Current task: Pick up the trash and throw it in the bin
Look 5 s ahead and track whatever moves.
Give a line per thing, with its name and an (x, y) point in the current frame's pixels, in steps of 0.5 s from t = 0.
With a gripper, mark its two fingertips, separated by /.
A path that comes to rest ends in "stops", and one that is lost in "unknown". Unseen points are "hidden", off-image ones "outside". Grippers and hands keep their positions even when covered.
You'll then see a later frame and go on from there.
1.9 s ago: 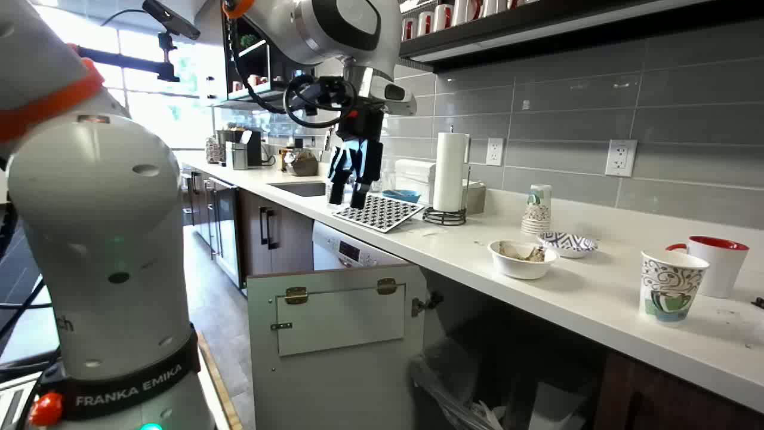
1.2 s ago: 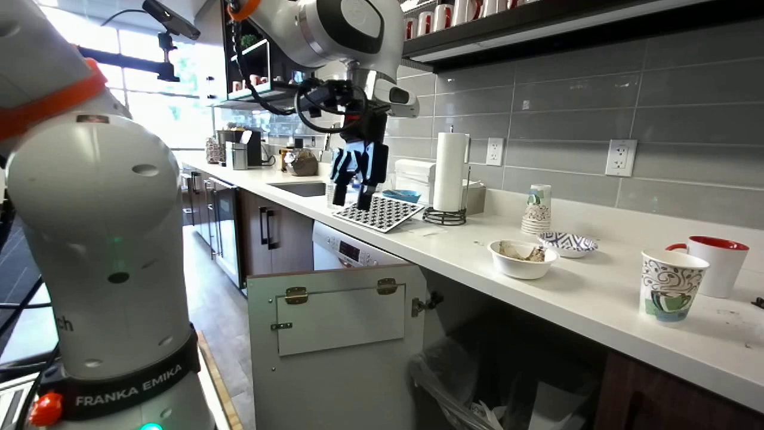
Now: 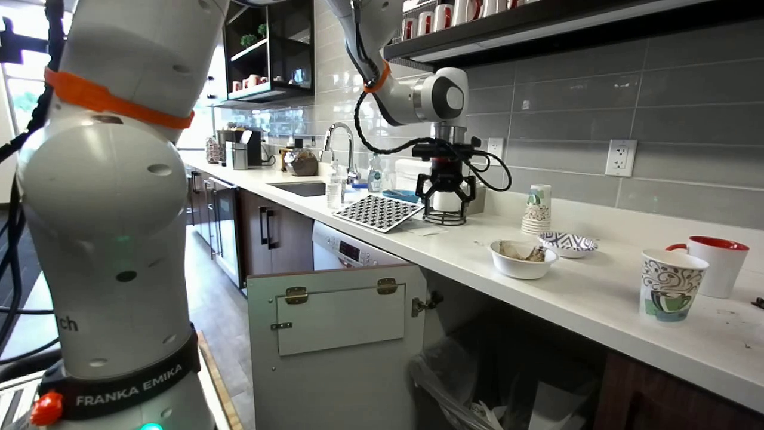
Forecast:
gripper: (462, 216)/(429, 214) (466, 221)/(434, 219) (476, 216)/(448, 212) (481, 226)/(454, 221) (485, 232)/(459, 228) (488, 237)/(464, 233) (488, 238)/(472, 235) (488, 239)/(474, 237) (483, 241)/(477, 241) (479, 241)/(479, 241) (474, 229)/(473, 229)

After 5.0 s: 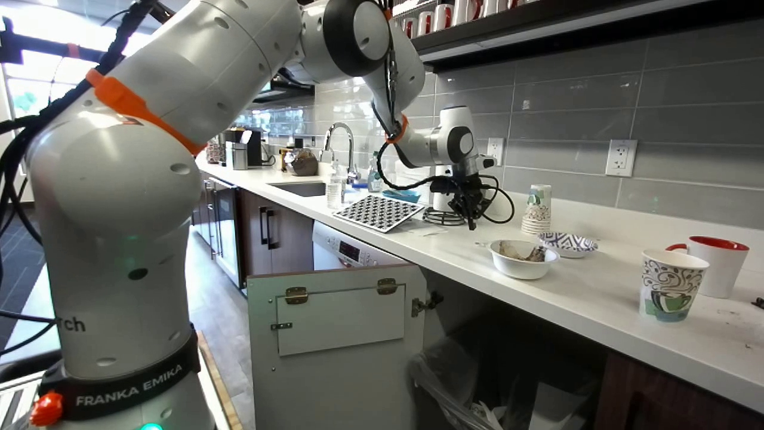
gripper: (474, 229)/(473, 229) (485, 233)/(469, 232) (489, 242)/(474, 241) (480, 242)/(480, 242) (482, 239)/(480, 238) (491, 234)/(476, 231) (492, 238)/(471, 232) (489, 240)/(472, 234) (489, 246)/(475, 238) (487, 244)/(481, 240) (485, 242)/(485, 242)

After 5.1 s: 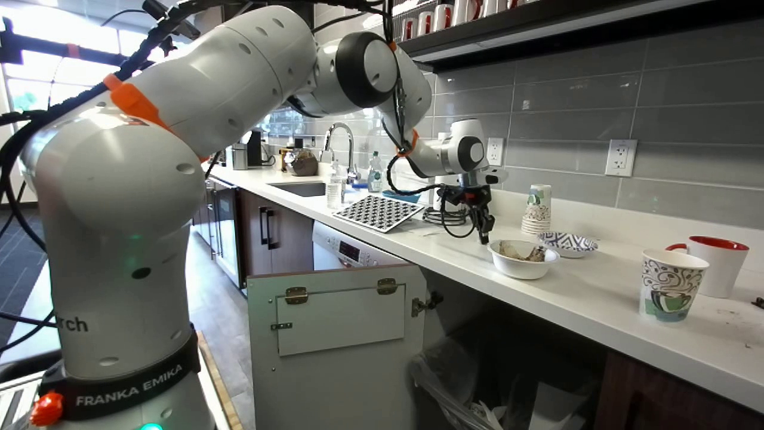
small white wrapper scrap: (483, 242) (475, 227) (453, 213) (431, 230) (415, 259) (400, 290) (415, 314) (418, 323) hidden hidden hidden
gripper: (486, 242)/(485, 241) (480, 227)/(479, 226) (457, 219)/(456, 219) (434, 230)/(433, 230) (417, 260)/(415, 260) (398, 293)/(396, 293) (423, 314)/(422, 314) (423, 319)/(421, 318) (422, 351)/(420, 350) (426, 370)/(425, 369) (441, 363)/(440, 362)

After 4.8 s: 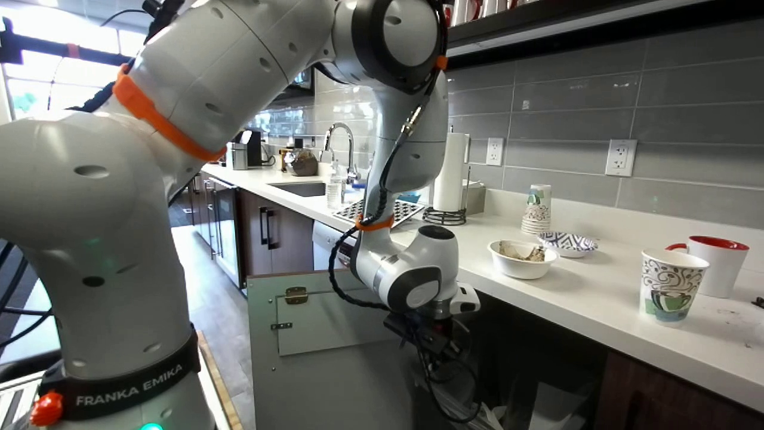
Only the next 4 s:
gripper: (434, 366)/(432, 365) (451, 362)/(449, 361) (463, 364)/(462, 362) (473, 366)/(467, 360) (481, 370)/(460, 352) (466, 383)/(440, 360) (451, 367)/(423, 346) (444, 311)/(414, 296) (444, 267)/(413, 256)

